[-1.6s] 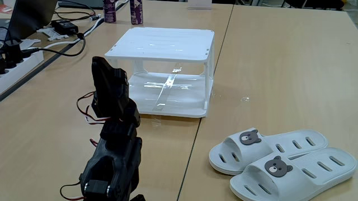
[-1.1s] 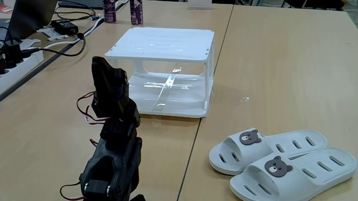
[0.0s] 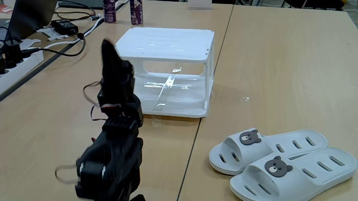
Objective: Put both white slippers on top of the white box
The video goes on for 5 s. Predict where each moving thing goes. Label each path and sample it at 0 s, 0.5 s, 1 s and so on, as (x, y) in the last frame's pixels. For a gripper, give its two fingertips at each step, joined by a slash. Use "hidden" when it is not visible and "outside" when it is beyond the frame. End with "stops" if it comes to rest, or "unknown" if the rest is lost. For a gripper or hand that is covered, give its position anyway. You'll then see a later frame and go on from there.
white slipper with bear face: (266, 149) (266, 149) (266, 149) (266, 149) (266, 149) (267, 149) (272, 142) (284, 107) (241, 49) (170, 14) (112, 13)
gripper: (108, 40)/(108, 40) (162, 76)/(162, 76) (202, 132)/(202, 132) (233, 139)/(232, 142) (244, 125)/(241, 137) (264, 133)/(260, 144) (266, 130)/(266, 131) (280, 87)/(280, 88) (271, 5)/(271, 6) outside outside

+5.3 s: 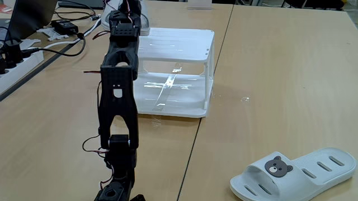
white slipper with bear face: (125, 15) (138, 23) (139, 32) (139, 37) (139, 38) (137, 38) (132, 39) (129, 36) stops
gripper: outside (145, 1)/(145, 1) (144, 3)/(143, 7) (146, 23)/(146, 27) (146, 24)/(144, 31) (145, 23)/(143, 34) (139, 25)/(137, 38) (136, 19)/(134, 33) (134, 17)/(132, 31) (134, 15)/(131, 30) (136, 4)/(133, 18)

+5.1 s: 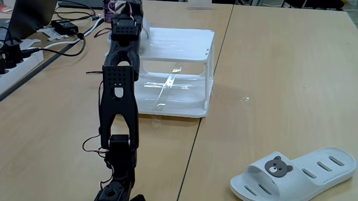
white slipper with bear face: (293, 175) (293, 175) (293, 175) (293, 175) (293, 175) (293, 175) (293, 175) (294, 173) (294, 171) (309, 138) (295, 29)
gripper: (136, 10)/(134, 24) (135, 16)/(133, 30) outside outside (174, 85)/(174, 85) (244, 155)/(244, 155) (261, 163)/(258, 170) (287, 157)/(285, 166) (297, 154)/(296, 156) (311, 116)/(311, 116) (289, 0)/(289, 0)

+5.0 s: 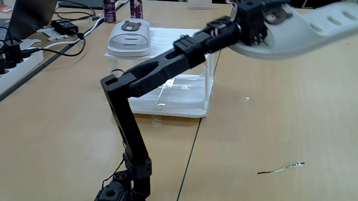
white slipper with bear face: (295, 29) (217, 7) (173, 27) (177, 30) (182, 32) (184, 36) stops
gripper: (289, 0)/(289, 0) outside (165, 4)/(165, 4) (169, 6)/(169, 6) (172, 9)/(172, 11) (179, 24)/(177, 32) (176, 20)/(174, 33) (171, 11)/(168, 26) outside outside (99, 53)/(99, 53)

